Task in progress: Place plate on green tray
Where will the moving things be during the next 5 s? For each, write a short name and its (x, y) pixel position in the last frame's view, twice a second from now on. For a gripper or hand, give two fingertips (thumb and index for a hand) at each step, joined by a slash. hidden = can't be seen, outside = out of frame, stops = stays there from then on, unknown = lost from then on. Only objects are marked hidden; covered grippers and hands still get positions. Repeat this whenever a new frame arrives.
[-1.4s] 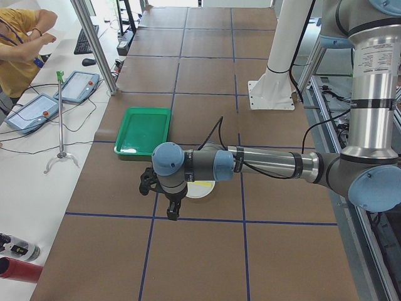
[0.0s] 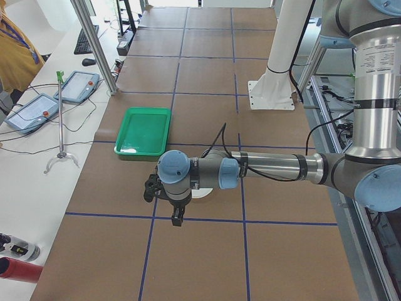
white plate with yellow utensil: (197, 181) (197, 181) (197, 181) (197, 181) (197, 181) (197, 179) (198, 170) (198, 161) (180, 138) (166, 131) (154, 130)
robot gripper: (176, 226)/(178, 223) (181, 223)/(182, 220) (185, 220)/(186, 217) (191, 217)/(191, 213) (193, 213)/(193, 210) (193, 209)/(194, 206) (193, 198)/(194, 196) (194, 188)/(194, 185) (174, 162)/(175, 160) (160, 152)/(160, 149) (148, 148)/(149, 145)
hand (person's left) on the right: outside outside outside outside outside outside outside (38, 8)/(43, 7) (29, 24)/(34, 26) outside outside

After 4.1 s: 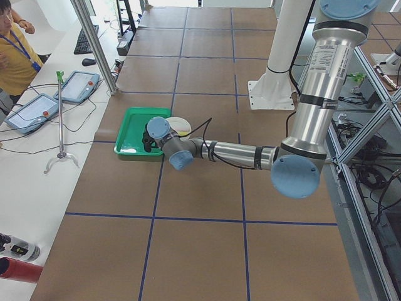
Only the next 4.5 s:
white plate with yellow utensil: (174, 131) (162, 131) (150, 130) (143, 130) stops
robot gripper: (168, 154)/(169, 152) (156, 151)/(157, 148) (145, 147)/(146, 144) (144, 151)/(144, 148) (156, 164)/(157, 161) (169, 177)/(169, 174) (176, 193)/(177, 189) (180, 210)/(181, 207) (181, 219)/(183, 216) (182, 221)/(183, 217)
hand (person's right) on the left: (4, 55)/(8, 61) outside outside outside outside (53, 65)/(59, 69) (56, 66)/(60, 72) (60, 68)/(61, 77) stops
hand (person's left) on the right: (26, 29)/(31, 32) outside outside outside outside (48, 63)/(51, 70) stops

